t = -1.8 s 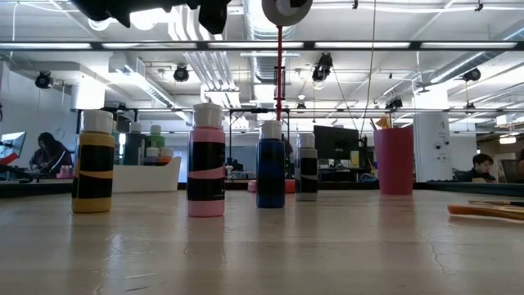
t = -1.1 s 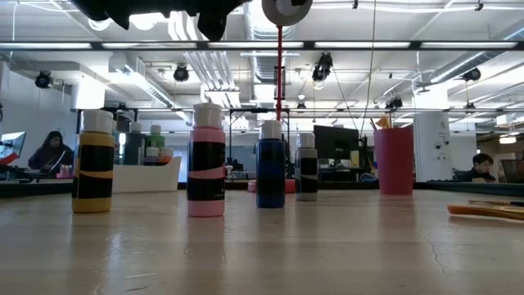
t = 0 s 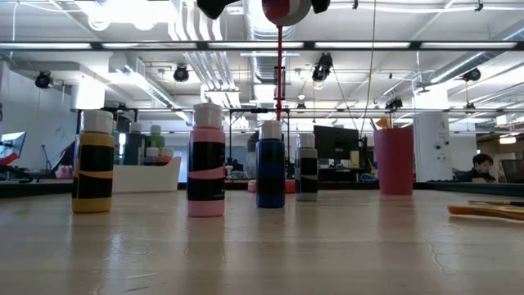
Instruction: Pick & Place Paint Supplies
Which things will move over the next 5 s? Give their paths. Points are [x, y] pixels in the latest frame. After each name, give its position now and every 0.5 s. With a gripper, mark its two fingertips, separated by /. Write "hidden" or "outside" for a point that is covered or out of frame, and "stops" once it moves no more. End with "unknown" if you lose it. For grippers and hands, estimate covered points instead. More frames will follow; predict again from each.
red paint bottle: [276, 2] [277, 11] [276, 8] [276, 7] [270, 11] [252, 18] [227, 30] [184, 72] [159, 112] [151, 130] [151, 140]
robot's left gripper: outside outside outside outside outside outside [229, 7]/[229, 1] [181, 46]/[184, 44] [154, 92]/[159, 92] [147, 111]/[152, 112] [148, 119]/[154, 120]
robot's right gripper: outside outside/[257, 2] outside outside outside outside outside/[281, 18] [320, 42]/[328, 52] [342, 48]/[351, 57] stops

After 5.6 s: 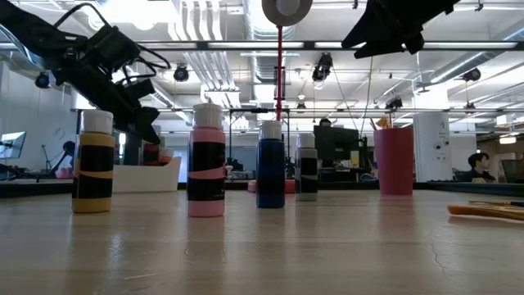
red paint bottle: [151, 151] [152, 160] [152, 167] stops
robot's left gripper: [149, 132]/[154, 134] [152, 145]/[157, 146] [154, 141]/[165, 143] [164, 111]/[176, 110] [186, 58]/[191, 44] [178, 19]/[180, 5] [162, 16]/outside [127, 27]/outside [70, 45]/[39, 16] [66, 94]/[37, 76] [82, 104]/[58, 91]
robot's right gripper: [343, 47]/[354, 57] [344, 48]/[354, 56] [343, 48]/[354, 57] [343, 47]/[355, 57] [344, 48]/[354, 56] [343, 48]/[354, 56] [319, 46]/[326, 61] [301, 64]/[307, 77] [301, 55]/[308, 70] stops

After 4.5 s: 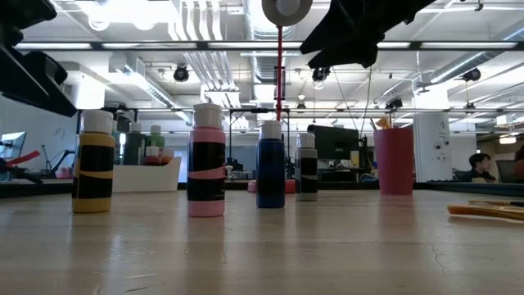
yellow paint bottle: [94, 162] [94, 162] [94, 162] [94, 162] [94, 162] [94, 162] [94, 162] [94, 162] [96, 162] [121, 116] [135, 98]
robot's left gripper: [66, 94]/[37, 76] [82, 104]/[58, 91] [77, 104]/[47, 90] [77, 104]/[46, 90] [84, 106]/[56, 95] [92, 110]/[66, 98] [102, 111]/[77, 101] [113, 125]/[87, 117] [112, 121]/[95, 115] [127, 88]/[121, 84] [142, 63]/[148, 63]
robot's right gripper: [301, 52]/[309, 65] [301, 51]/[309, 67] [300, 53]/[311, 68] [301, 54]/[311, 68] [300, 53]/[312, 69] [300, 54]/[311, 69] [300, 55]/[312, 69] [300, 54]/[313, 70] [301, 57]/[313, 69] [302, 58]/[312, 69] [299, 62]/[312, 74]

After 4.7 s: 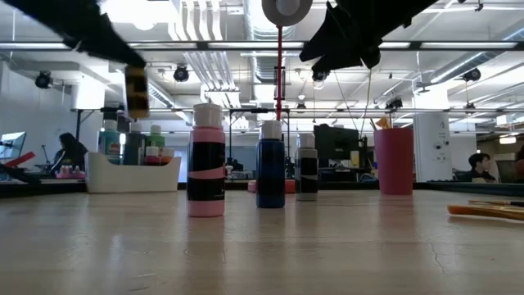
yellow paint bottle: [136, 86] [135, 107] [134, 127] [133, 147] [135, 160] [137, 167] stops
robot's left gripper: [140, 55]/[141, 53] [142, 77]/[148, 77] [131, 111]/[139, 112] [129, 126]/[137, 127] [136, 137]/[143, 137] [136, 146]/[144, 147] [136, 138]/[154, 139] [167, 95]/[180, 87] [173, 48]/[179, 34] [95, 5]/outside outside

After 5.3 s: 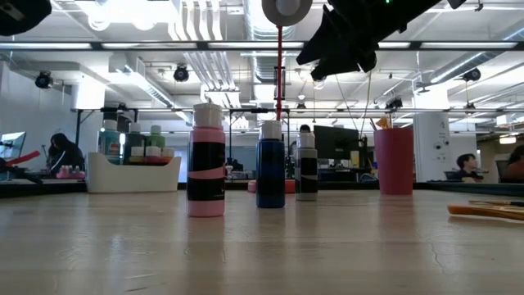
orange paint bottle: hidden hidden hidden hidden hidden [1, 146] [67, 106] [125, 76] [133, 87] [126, 114] [120, 141]
robot's left gripper: outside outside outside [5, 83]/outside [2, 89]/outside outside [16, 73]/outside [117, 43]/[119, 38] [125, 59]/[132, 58] [117, 93]/[124, 95] [115, 122]/[122, 124]

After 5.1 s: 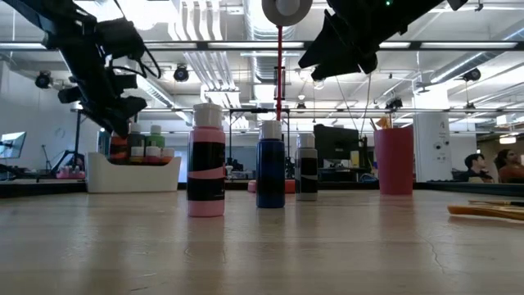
orange paint bottle: [119, 147] [120, 154] [122, 162] [123, 167] stops
robot's left gripper: [112, 126]/[120, 128] [113, 137]/[121, 139] [115, 142]/[123, 144] [113, 144]/[126, 147] [122, 132]/[136, 136] [142, 98]/[155, 98] [176, 59]/[183, 51] [176, 45]/[180, 32] [177, 60]/[182, 48] stops
robot's right gripper: [300, 66]/[312, 77] [301, 68]/[311, 77] [301, 68]/[311, 77] [301, 67]/[312, 77] [301, 67]/[312, 77] [302, 68]/[311, 77] [303, 62]/[308, 74] [405, 106]/[410, 110] [466, 145]/[475, 146] [454, 176]/[464, 175] [471, 203]/[477, 198]

